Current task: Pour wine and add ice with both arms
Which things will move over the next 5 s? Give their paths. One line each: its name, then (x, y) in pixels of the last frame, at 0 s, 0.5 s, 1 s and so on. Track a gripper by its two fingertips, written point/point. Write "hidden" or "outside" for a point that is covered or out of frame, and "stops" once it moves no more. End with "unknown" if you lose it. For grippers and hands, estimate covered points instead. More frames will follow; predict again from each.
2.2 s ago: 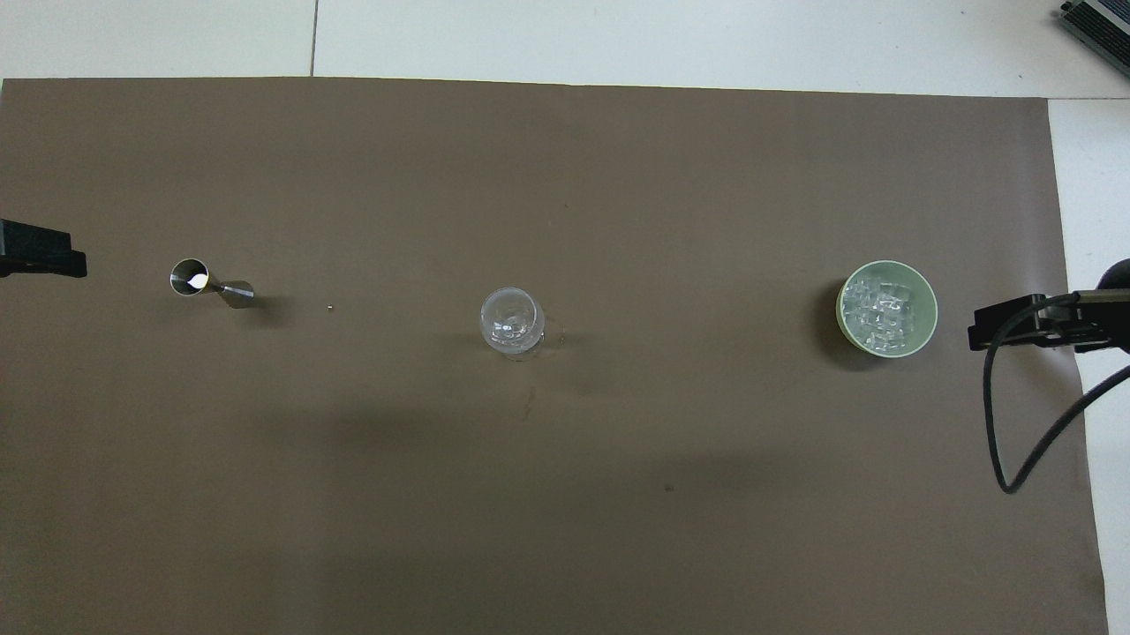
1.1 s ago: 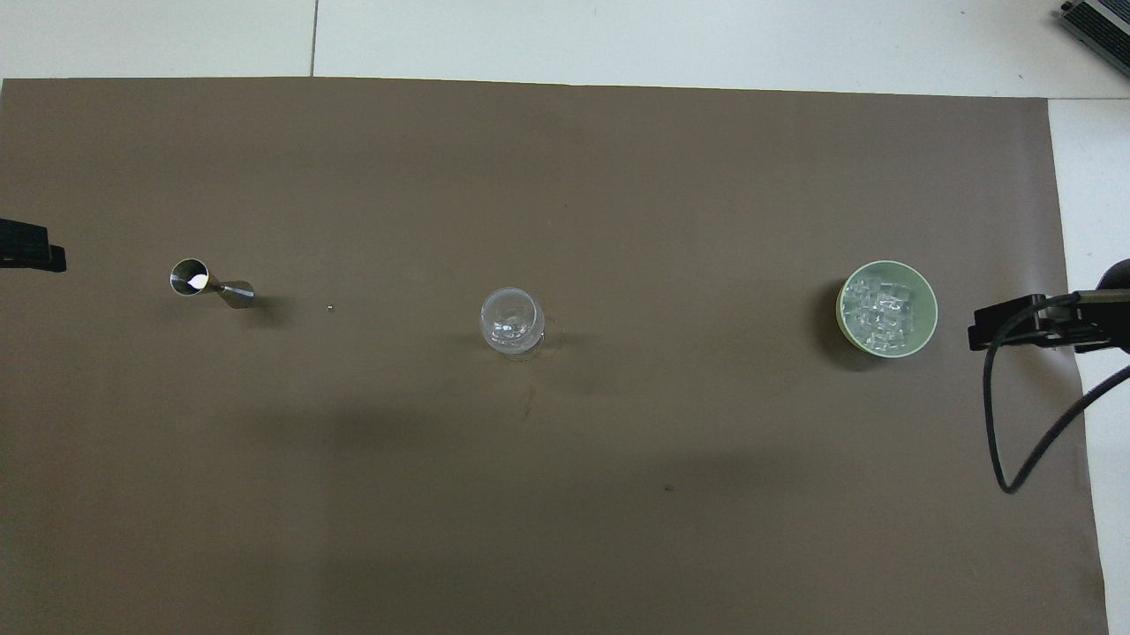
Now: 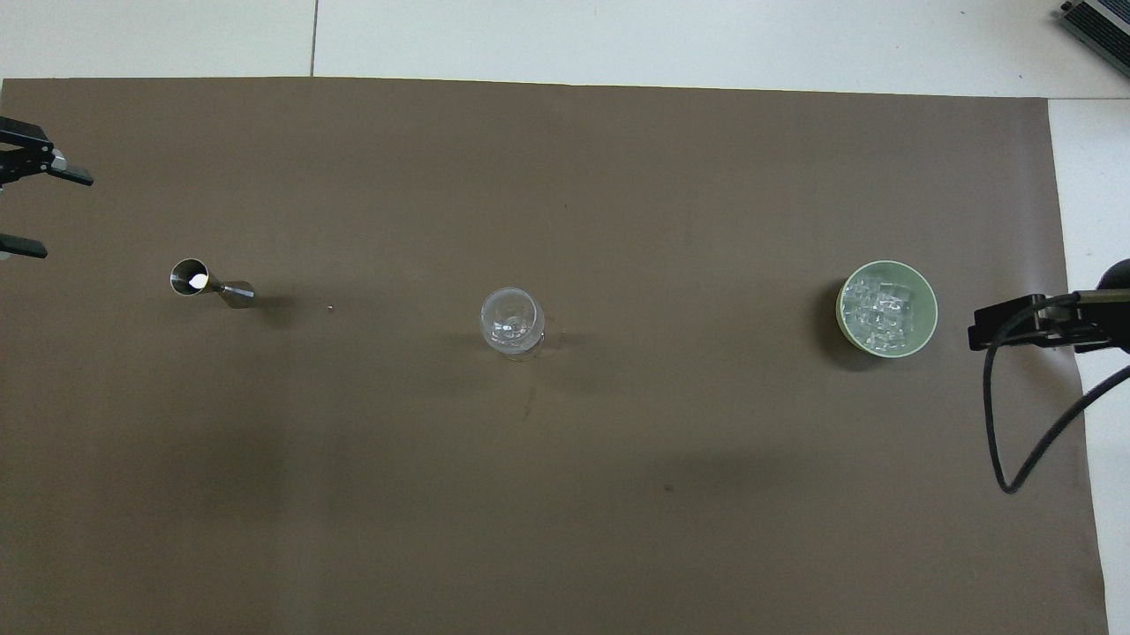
robot's left gripper: (84, 179)/(42, 246) (104, 180)/(95, 258) (124, 197)/(136, 266) (147, 240)/(164, 300) (170, 281)/(199, 335) (180, 290)/(218, 338) (192, 274)/(235, 317) (196, 271)/(239, 308) (208, 276)/(222, 286) (203, 273)/(222, 286) (211, 267)/(229, 279)

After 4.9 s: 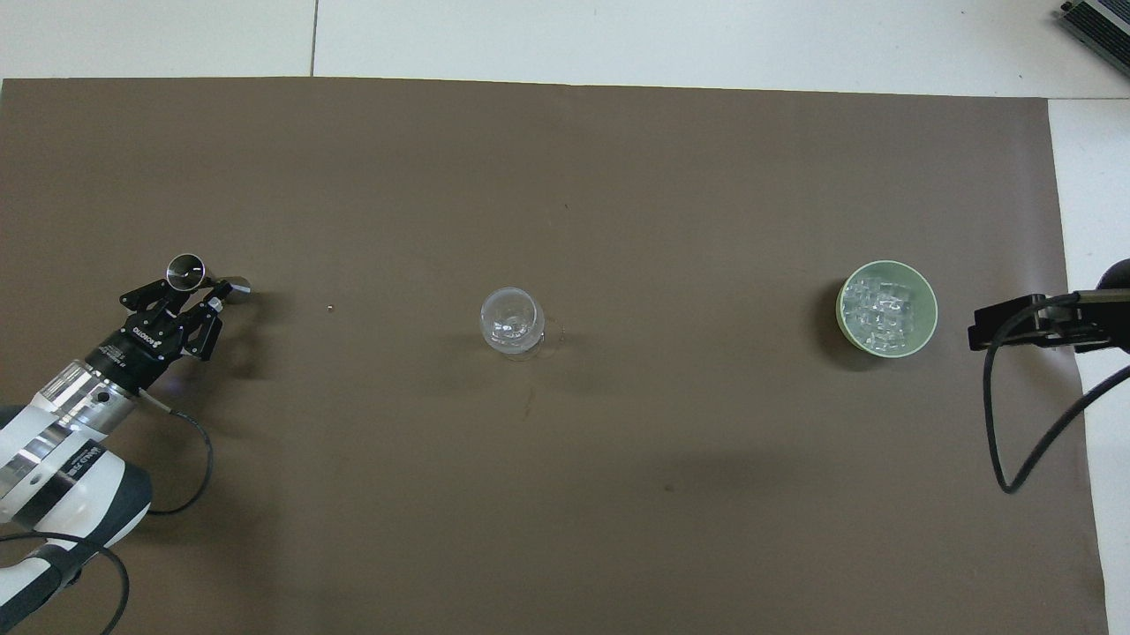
steel jigger: (207, 280) (207, 280) (206, 280) (191, 275) (224, 252) (309, 247) (375, 259) (414, 273) (437, 278) (440, 271) (439, 269)
robot's left gripper: (207, 268)/(226, 281) (213, 267)/(230, 278) (210, 268)/(226, 278) (197, 266)/(208, 273) (219, 232)/(232, 242) (316, 239)/(329, 251) (382, 254)/(395, 266) (406, 258)/(418, 272) (425, 266)/(436, 280) (423, 252)/(432, 266) (430, 246)/(437, 261)

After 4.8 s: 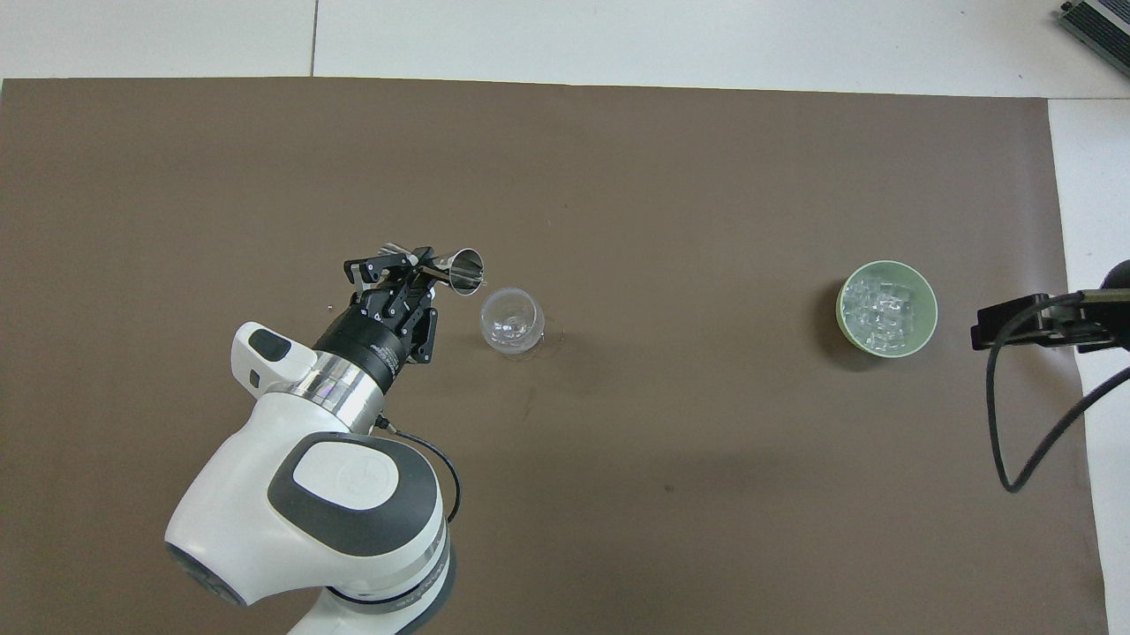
steel jigger: (438, 268) (441, 270) (449, 275) (450, 277) (451, 278) (457, 275) (467, 275) (462, 270) (434, 264) (399, 249) (320, 227)
robot's left gripper: (424, 247)/(432, 262) (433, 249)/(439, 263) (444, 254)/(447, 268) (445, 256)/(446, 270) (447, 260)/(446, 273) (456, 254)/(453, 266) (472, 256)/(466, 267) (466, 251)/(460, 262) (443, 252)/(441, 265) (390, 224)/(397, 238) (311, 208)/(325, 220)
robot's right gripper: (1079, 341)/(980, 338) (1079, 341)/(980, 338) (1079, 341)/(980, 338) (1079, 341)/(980, 338) (1079, 341)/(980, 338) (1079, 341)/(980, 338) (1088, 341)/(990, 337) (1077, 314)/(982, 310) (1028, 298)/(943, 308) (973, 280)/(906, 314) (940, 282)/(881, 318)

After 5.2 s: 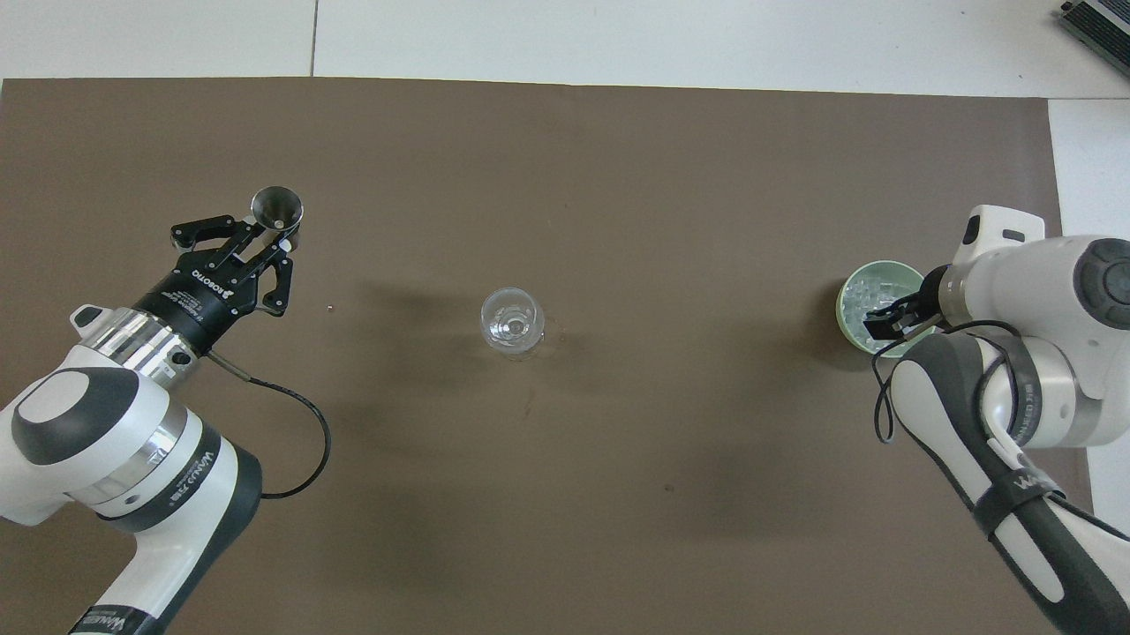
steel jigger: (277, 217) (207, 250) (196, 277) (208, 293) stops
clear ice cube: (881, 321) (881, 321) (881, 321) (881, 321) (887, 299) (895, 268) (749, 277) (583, 288) (528, 308) (517, 295) (503, 301)
robot's left gripper: (274, 209)/(289, 220) (214, 242)/(228, 250) (205, 268)/(217, 275) (213, 282)/(225, 288) (176, 276)/(226, 304) (161, 274)/(226, 305) (132, 284)/(210, 319) (95, 232)/(183, 279) (69, 168)/(152, 228) (65, 164)/(148, 225) (36, 147)/(116, 213)
robot's right gripper: (928, 283)/(873, 316) (914, 291)/(873, 315) (908, 297)/(874, 317) (896, 303)/(883, 311) (919, 288)/(905, 295) (901, 283)/(885, 286) (753, 298)/(735, 297) (592, 309)/(575, 304) (537, 330)/(521, 324) (524, 314)/(508, 309) (507, 319)/(492, 314)

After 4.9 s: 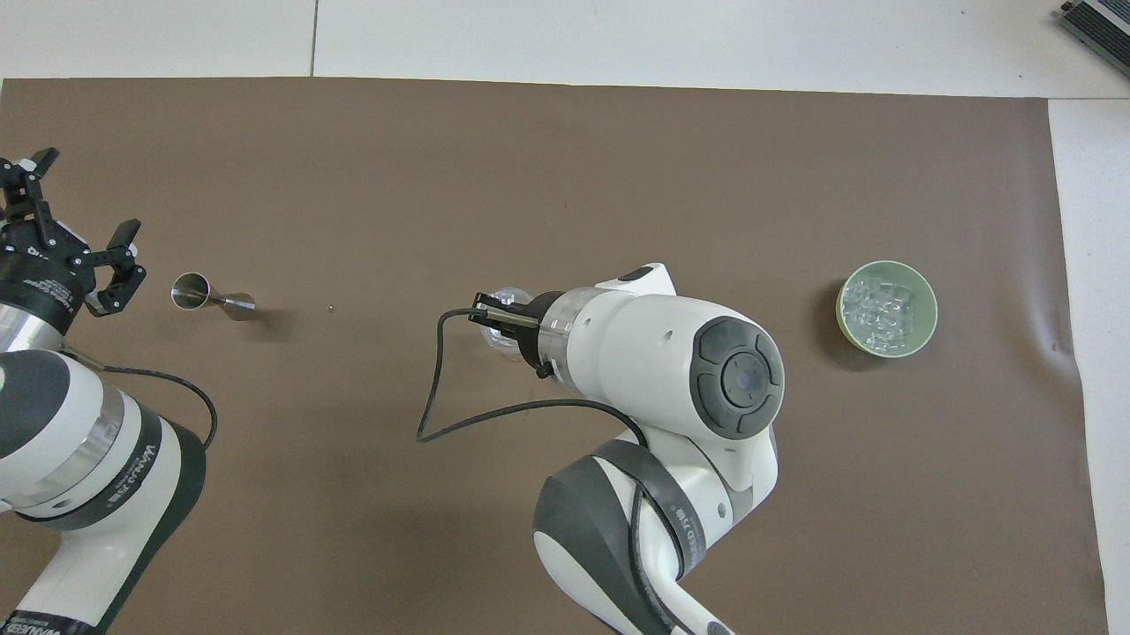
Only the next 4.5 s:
robot's left gripper: (42, 150)/(122, 216) outside/(63, 199) outside/(16, 178) outside/(15, 175) (65, 127)/(36, 188) (110, 210)/(34, 242) (97, 275)/(2, 284) (101, 281)/outside (122, 282)/(19, 278) (109, 288)/(8, 287)
robot's right gripper: (507, 320)/(492, 314) (507, 319)/(492, 314) (513, 320)/(488, 312) (527, 318)/(473, 299) (634, 272)/(566, 242) (819, 258)/(744, 234) (954, 267)/(872, 249) (1063, 285)/(977, 272) (1097, 298)/(1007, 285) (1118, 301)/(1019, 295)

